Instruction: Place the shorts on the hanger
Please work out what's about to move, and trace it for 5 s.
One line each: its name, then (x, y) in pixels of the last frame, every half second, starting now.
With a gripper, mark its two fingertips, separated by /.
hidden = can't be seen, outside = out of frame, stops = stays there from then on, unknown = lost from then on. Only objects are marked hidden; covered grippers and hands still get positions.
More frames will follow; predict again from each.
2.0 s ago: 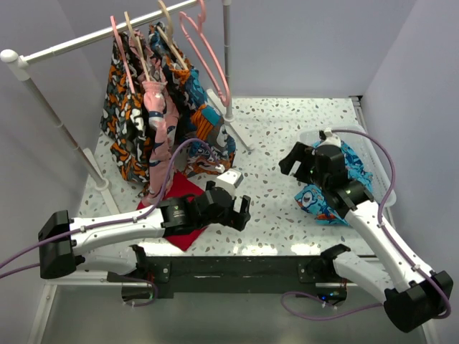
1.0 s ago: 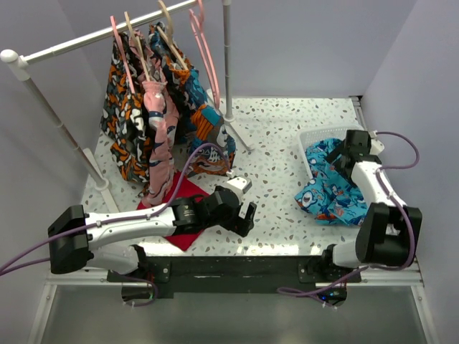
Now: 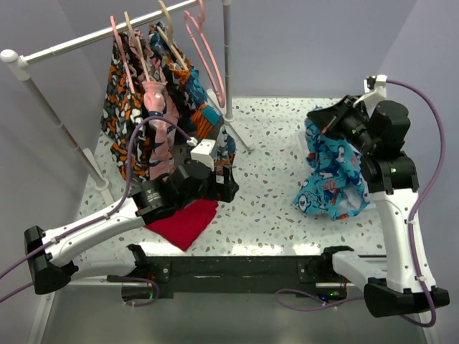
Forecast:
blue shark-print shorts: (332, 174) (306, 187) (306, 187) (308, 188) (310, 185) (292, 191) (267, 202) (261, 210) stops
robot's left gripper: (212, 181)/(237, 187) (205, 181)/(229, 185) (235, 190)/(250, 199) (265, 165)/(279, 176) (283, 161)/(283, 161) (266, 126)/(266, 126) (253, 145)/(253, 145) (252, 220)/(261, 228) (213, 200)/(228, 204) (202, 190)/(217, 192) (207, 193)/(218, 195)
robot's right gripper: (312, 114)/(312, 114) (290, 163)/(290, 163) (292, 160)/(292, 160) (293, 157)/(294, 157) (303, 147)/(303, 147) (315, 114)/(315, 114) (293, 133)/(307, 136) (286, 172)/(302, 174) (268, 201)/(283, 197) (268, 211)/(286, 204) (268, 218)/(284, 209)

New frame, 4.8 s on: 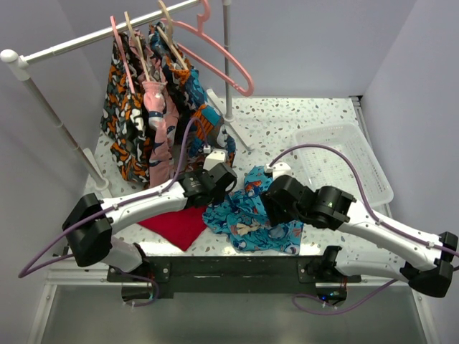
blue shark-print shorts: (260, 214) (260, 214) (260, 214) (258, 209) (237, 169) (235, 183) (238, 198) stops
robot's left gripper: (206, 190)/(218, 192) (209, 197)/(216, 198) (210, 199)/(210, 199) (203, 192)/(203, 192) (190, 123)/(190, 123) (208, 175)/(208, 175) (213, 201)/(213, 201) (215, 198)/(215, 198) stops
robot's right gripper: (269, 215)/(285, 207) (271, 224)/(286, 215) (270, 229)/(281, 222) (284, 198)/(285, 198) (296, 108)/(296, 108) (299, 154)/(299, 154) (261, 156)/(283, 155) (229, 70)/(254, 61) (219, 80)/(235, 73) (224, 70)/(228, 69) (226, 63)/(227, 62)

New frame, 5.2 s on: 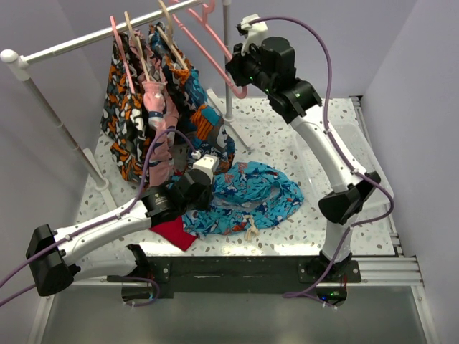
blue shark-print shorts: (239, 199) (239, 199) (239, 199) (238, 199) (236, 199) (233, 201) (228, 202) (224, 204) stops
pink plastic hanger: (210, 44) (222, 54) (277, 135) (280, 202) (269, 207) (260, 208) (252, 209) (245, 209) (239, 202) stops
robot's left gripper: (212, 197)/(212, 197) (210, 195)/(210, 195) (203, 194)/(203, 194) (199, 192)/(199, 192) (201, 190)/(201, 190) (210, 196)/(210, 196) (196, 181)/(196, 181) (206, 183)/(206, 183) (207, 185)/(214, 189) (220, 177)/(232, 186) (225, 172)/(238, 179)
robot's right gripper: (229, 65)/(230, 64) (243, 77)/(244, 77) (299, 157)/(300, 157) (306, 220)/(307, 219) (297, 223)/(298, 222) (292, 222)/(292, 221) (284, 224)/(285, 224) (270, 224)/(270, 224) (263, 217)/(263, 216) stops

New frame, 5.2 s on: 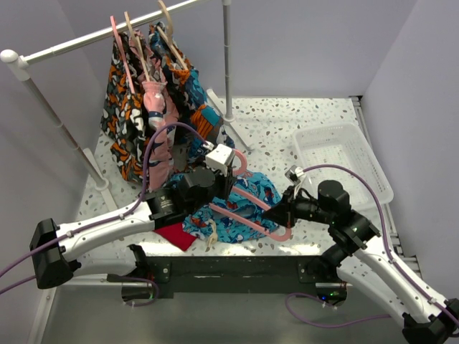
blue shark-print shorts: (224, 206) (224, 206) (224, 206) (224, 205) (224, 204) (225, 202) (226, 198) (231, 195) (237, 191) (238, 194) (235, 202)
pink plastic hanger: (236, 201) (230, 200) (226, 200) (223, 198) (219, 189) (217, 180) (217, 180) (225, 174) (234, 167) (240, 171) (238, 182)
robot's left gripper: (231, 175)/(235, 177) (228, 177)/(231, 178) (222, 176)/(225, 177) (222, 176)/(225, 177) (212, 167)/(215, 168) (208, 160)/(211, 160) (208, 160)/(211, 160) (215, 162)/(218, 163) (230, 147)/(234, 147) (234, 149)/(238, 149) (230, 159)/(233, 160)
robot's right gripper: (262, 215)/(263, 214) (272, 200)/(284, 194) (262, 207)/(269, 207) (250, 210)/(256, 210) (266, 206)/(266, 206) (287, 205)/(287, 205) (298, 198)/(298, 198) (287, 181)/(287, 181) (282, 156)/(282, 156) (303, 163)/(309, 162) (296, 192)/(309, 181)

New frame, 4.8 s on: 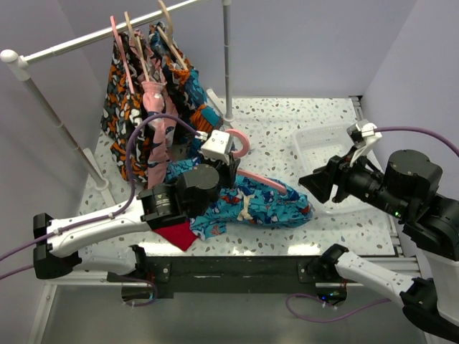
blue shark-print shorts: (236, 199) (234, 206) (234, 206) (236, 206) (237, 206) (248, 208) (258, 207) (266, 204) (276, 205) (277, 182) (275, 141)
pink plastic hanger: (240, 180) (235, 185) (235, 186) (238, 186) (241, 186) (255, 186) (278, 180) (299, 171) (301, 161) (291, 128) (277, 82)
robot's left gripper: (235, 157)/(238, 158) (232, 162)/(235, 163) (232, 163)/(236, 165) (235, 164)/(238, 166) (241, 166)/(244, 168) (255, 164)/(266, 171) (249, 136)/(276, 151) (262, 106)/(290, 111) (224, 121)/(249, 118) (210, 128)/(234, 124) (198, 135)/(223, 131)
robot's right gripper: (299, 177)/(312, 170) (292, 214)/(302, 198) (285, 223)/(292, 207) (278, 216)/(282, 210) (272, 212)/(275, 206) (288, 214)/(289, 213) (310, 219)/(312, 218) (327, 208)/(329, 207) (327, 198)/(329, 197) (314, 158)/(317, 157) (306, 116)/(309, 115)

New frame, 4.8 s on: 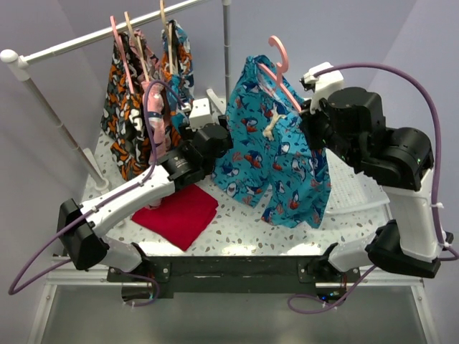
blue shark-print shorts: (274, 146) (276, 128) (251, 132) (237, 116) (222, 99) (214, 89) (212, 89) (212, 91) stops
pink plastic hanger: (279, 86) (273, 73) (239, 74) (230, 52) (214, 40) (204, 33) (201, 33) (199, 35) stops
robot's left gripper: (200, 135)/(224, 131) (198, 136)/(222, 132) (205, 134)/(229, 134) (213, 133)/(236, 139) (208, 136)/(231, 144) (207, 140)/(229, 150) (205, 141)/(227, 150) (205, 140)/(227, 150) (203, 141)/(226, 152) (204, 143)/(228, 154) (209, 163)/(232, 174)
robot's right gripper: (304, 123)/(307, 122) (297, 112)/(300, 111) (262, 113)/(265, 112) (248, 83)/(250, 82) (228, 70)/(231, 69) (220, 65)/(223, 64) (216, 66)/(218, 65) (214, 65)/(218, 64) (209, 61)/(226, 56) (221, 66)/(250, 59) (258, 129)/(284, 122)

